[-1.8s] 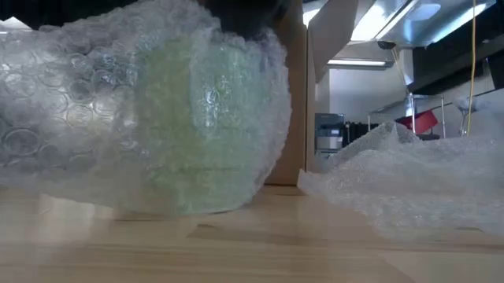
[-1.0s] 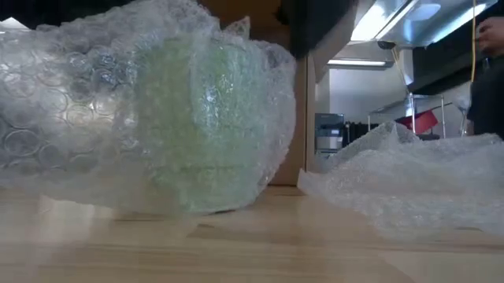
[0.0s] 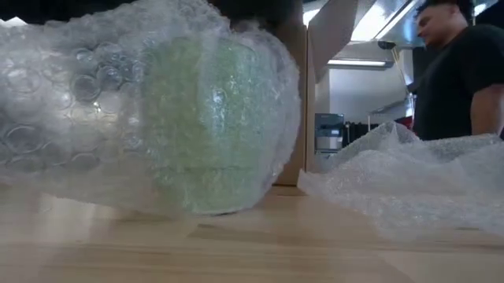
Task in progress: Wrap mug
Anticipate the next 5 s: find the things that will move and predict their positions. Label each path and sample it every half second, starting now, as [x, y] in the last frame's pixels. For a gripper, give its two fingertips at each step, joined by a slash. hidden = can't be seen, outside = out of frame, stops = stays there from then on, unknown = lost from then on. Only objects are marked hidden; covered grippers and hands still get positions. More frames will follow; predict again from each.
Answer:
green mug: [205, 124] [211, 125] [215, 125] [210, 118] [187, 109] [161, 112] [132, 116] [105, 116] [95, 115] stops
large-bubble wrap sheet: [148, 112] [148, 109] [149, 107] [144, 107] [131, 109] [119, 105] [105, 107] [94, 111] stops
left gripper: [130, 71]/[110, 79] [137, 62]/[118, 69] [143, 61]/[124, 68] [135, 66]/[115, 74] [120, 44]/[100, 52] outside [164, 28]/[154, 24] [164, 39]/[150, 35] [174, 52]/[156, 48] [155, 39]/[140, 35] [146, 31]/[134, 31]
right gripper: [236, 35]/[220, 28] [262, 53]/[243, 39] [272, 58]/[252, 42] [250, 52]/[234, 36] [260, 93]/[244, 78] [229, 151]/[219, 141] [195, 165]/[190, 160] [190, 156]/[183, 149] stops

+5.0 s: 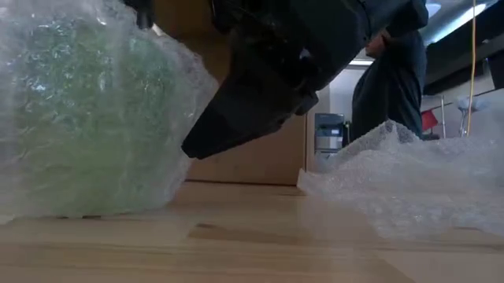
green mug: [98, 118] [98, 118] [99, 118] [99, 118] [99, 118] [98, 119] [102, 119] [105, 119] [100, 122] [96, 125] [93, 130]
left gripper: [146, 31]/[134, 31] [148, 33]/[134, 31] [146, 33]/[134, 31] [126, 35]/[110, 31] [118, 33]/[102, 31] [126, 38]/[110, 35] [132, 38]/[114, 35] [130, 38]/[114, 35] [141, 38]/[125, 35] [151, 39]/[136, 35] [155, 39]/[139, 35]
right gripper: [193, 159]/[182, 149] [194, 160]/[183, 149] [195, 162]/[184, 151] [197, 164]/[186, 153] [198, 165]/[188, 155] [198, 164]/[187, 154] [206, 64]/[197, 53] [150, 43]/[138, 31] [155, 49]/[145, 34] [160, 54]/[152, 37] [176, 71]/[164, 48]

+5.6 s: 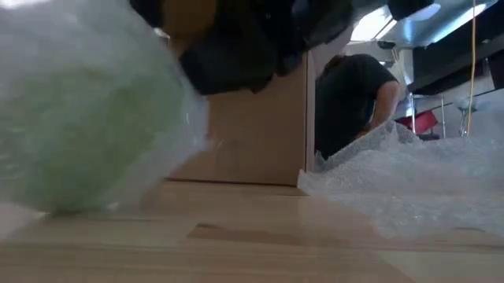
green mug: [91, 137] [106, 141] [106, 141] [156, 130] [156, 128] [155, 125] [155, 121] [155, 116] [148, 118] [137, 119] [130, 112]
large-bubble wrap sheet: [91, 114] [107, 121] [107, 121] [134, 94] [128, 102] [122, 109] [123, 109] [129, 104] [135, 106] [135, 109] [128, 108]
left gripper: [156, 39]/[142, 35] [140, 14]/[126, 12] [16, 51]/[4, 59] [67, 114]/[47, 118] [72, 132]/[52, 138] [77, 150]/[57, 157] [79, 155]/[59, 163] [79, 151]/[59, 159] [83, 120]/[61, 134] [81, 100]/[59, 120] [67, 126]/[47, 145]
right gripper: [197, 94]/[180, 63] [193, 79]/[181, 55] [193, 79]/[181, 55] [240, 75]/[220, 51] outside outside outside [224, 55]/[201, 35] [226, 67]/[203, 47] [211, 66]/[189, 49] [169, 35]/[150, 24]

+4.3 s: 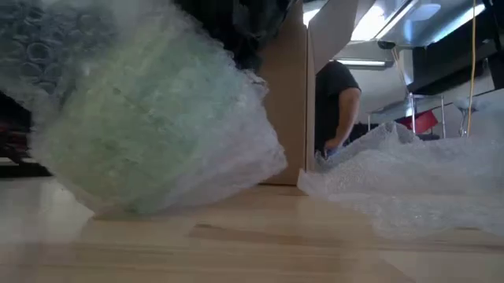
green mug: [140, 122] [133, 115] [138, 114] [138, 116] [134, 119] [140, 129] [150, 144] [146, 138] [137, 128] [150, 77] hidden
large-bubble wrap sheet: [138, 110] [130, 108] [134, 108] [139, 109] [140, 111] [148, 117] [162, 125] [165, 118] [162, 110] [161, 63] hidden
left gripper: [87, 90]/[63, 110] [73, 116]/[52, 135] [79, 130]/[59, 150] [84, 127]/[62, 151] [80, 117]/[57, 145] [79, 102]/[57, 132] [79, 83]/[61, 116] [69, 77]/[55, 112] [61, 79]/[49, 112] [71, 67]/[51, 83] [113, 63]/[107, 72]
right gripper: [228, 79]/[205, 59] [186, 48]/[165, 34] [191, 47]/[166, 35] [209, 67]/[182, 48] [213, 70]/[190, 46] [210, 76]/[212, 59] [206, 92]/[243, 84] [135, 88]/[201, 85] [77, 86]/[155, 79] [117, 35]/[177, 24] outside

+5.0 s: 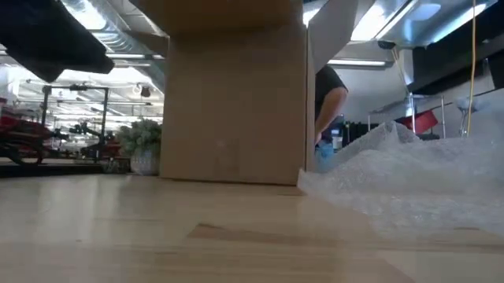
small-bubble wrap sheet: [417, 182] [417, 182] [417, 182] [417, 182] [417, 182] [417, 182] [417, 182] [417, 182] [404, 187] [387, 194] [366, 199]
left gripper: [113, 63]/[107, 72] [109, 68]/[103, 77] [106, 75]/[100, 83] [106, 82]/[99, 90] [106, 83]/[99, 91] [107, 85]/[100, 94] [117, 90]/[111, 98] [137, 91]/[131, 102] [159, 69]/[154, 86] [175, 60]/[172, 82] [180, 79]/[176, 101]
right gripper: outside outside outside outside outside outside outside [436, 184]/[390, 96] [316, 152]/[292, 87] [288, 163]/[257, 90] [334, 181]/[292, 90]

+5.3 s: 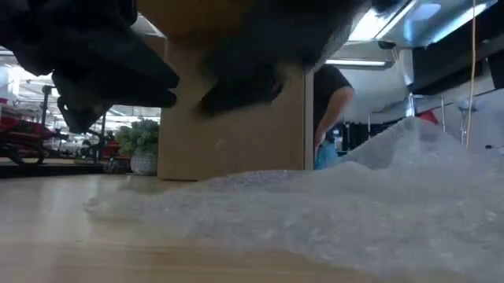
small-bubble wrap sheet: [343, 204] [335, 211] [283, 212] [270, 217] [266, 213] [274, 192] [265, 195] [264, 199] [264, 203] [264, 207] [264, 214]
left gripper: [179, 80]/[175, 102] [200, 187]/[192, 203] [69, 193]/[57, 195] [141, 97]/[134, 115] [49, 194]/[27, 200] [23, 184]/[7, 188] [34, 181]/[19, 186] [72, 173]/[59, 181] [117, 164]/[104, 174] [161, 155]/[150, 168] [64, 180]/[39, 189]
right gripper: [195, 112]/[201, 67] [405, 156]/[373, 151] [476, 177]/[417, 181] [406, 143]/[374, 139] [413, 158]/[382, 162] [405, 120]/[375, 118] [432, 164]/[384, 160] [431, 165]/[391, 162] [424, 156]/[398, 153] [417, 147]/[404, 144] [401, 150]/[392, 149]

